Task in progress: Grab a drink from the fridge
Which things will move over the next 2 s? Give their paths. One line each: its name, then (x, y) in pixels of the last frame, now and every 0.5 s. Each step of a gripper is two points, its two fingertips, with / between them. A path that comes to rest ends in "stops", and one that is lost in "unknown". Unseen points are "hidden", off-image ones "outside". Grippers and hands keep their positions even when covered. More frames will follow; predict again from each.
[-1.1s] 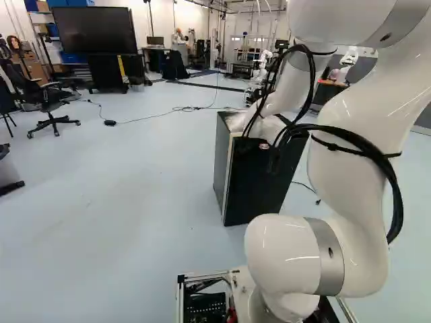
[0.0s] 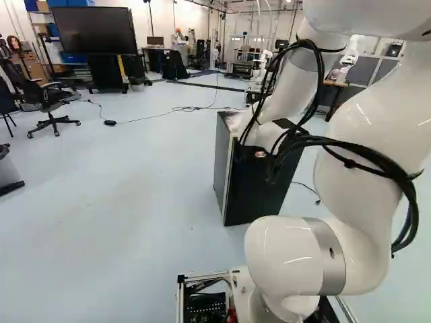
robot's right gripper: (247, 116)/(256, 117) (239, 126)/(249, 127) (234, 137)/(244, 137) (232, 143)/(242, 142) unknown

